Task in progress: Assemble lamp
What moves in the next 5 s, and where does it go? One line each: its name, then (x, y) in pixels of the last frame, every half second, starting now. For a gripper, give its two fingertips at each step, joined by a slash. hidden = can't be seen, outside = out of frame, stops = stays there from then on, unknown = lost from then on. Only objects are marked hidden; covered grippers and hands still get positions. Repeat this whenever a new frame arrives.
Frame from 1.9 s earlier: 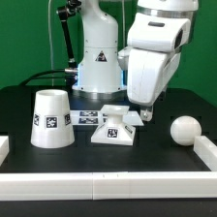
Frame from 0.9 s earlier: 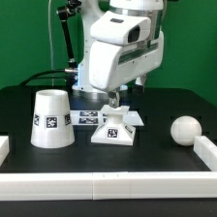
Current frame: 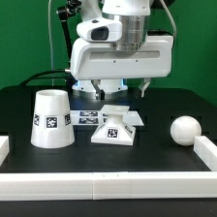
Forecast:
white square lamp base: (114, 127) (114, 127) (114, 127) (114, 127) (114, 127) (116, 127) (122, 131) (143, 141) (166, 151) (186, 159) (190, 161)
gripper: (103, 99)/(135, 97) (97, 101)/(131, 101) (97, 102)/(131, 103) (97, 109)/(131, 109) (98, 116)/(131, 116) (102, 116)/(128, 116) (106, 117)/(131, 116) (125, 128)/(153, 127) (161, 140)/(190, 137) (173, 148)/(205, 145) (173, 149)/(211, 146)

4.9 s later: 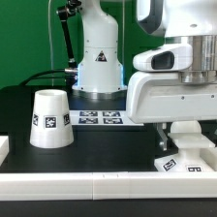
gripper: (175, 149)/(209, 147) (168, 141)/(211, 139) (164, 111)/(204, 111) (164, 115)/(203, 114) (165, 115)/(203, 115) (165, 114)/(202, 116) (164, 112)/(202, 114) (166, 116)/(203, 119) (167, 125)/(202, 128) (168, 131)/(204, 135) (170, 133)/(199, 136)

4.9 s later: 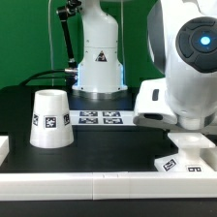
white light bulb: (185, 131) (179, 123) (173, 116) (169, 108) (167, 96) (164, 96) (167, 91) (184, 78) (189, 89) (192, 96) (194, 99)
gripper: (171, 133)/(199, 136) (163, 131)/(193, 133) (150, 108)/(182, 108) (151, 115)/(185, 113) (149, 100)/(184, 96) (147, 97)/(182, 94) (150, 86)/(185, 84) (165, 73)/(202, 70) (166, 80)/(203, 79) (172, 89)/(209, 88) (179, 89)/(215, 88)

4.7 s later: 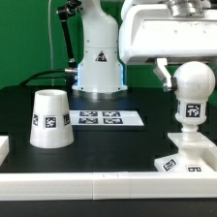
white light bulb: (193, 98) (195, 100) (195, 103) (194, 110) (194, 110) (194, 110) (194, 110) (194, 110) (194, 110) stops
gripper: (176, 89)/(212, 88) (178, 89)/(214, 88) (179, 93)/(214, 92) (178, 101)/(212, 100) (177, 101)/(214, 100) (176, 93)/outside (175, 86)/(215, 85) (169, 93)/(210, 89) (170, 98)/(211, 92) (170, 101)/(211, 95) (174, 100)/(209, 95)

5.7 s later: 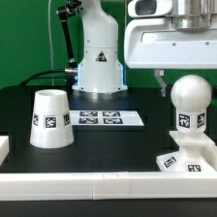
white light bulb: (191, 110) (194, 110) (195, 111) (197, 112) (198, 112) (198, 112) (198, 112) (198, 112) (198, 112) (197, 112) (195, 113)
gripper: (174, 96)/(213, 98) (179, 95)/(215, 99) (187, 94)/(212, 101) (187, 95)/(213, 103) (177, 98)/outside (174, 100)/outside (176, 103)/(215, 98) (183, 104)/(210, 96) (188, 109)/(202, 98) (189, 110)/(200, 100) (183, 109)/(200, 101)

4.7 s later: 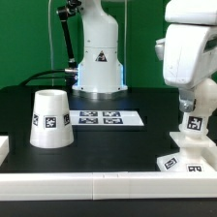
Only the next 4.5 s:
gripper: (189, 109)/(200, 100) (179, 109)/(202, 102) (176, 107)/(211, 105) (175, 106)/(214, 106) (179, 105)/(215, 107) (187, 104)/(214, 108) (194, 104)/(211, 109) (189, 102)/(215, 107) (182, 104)/outside (174, 106)/outside

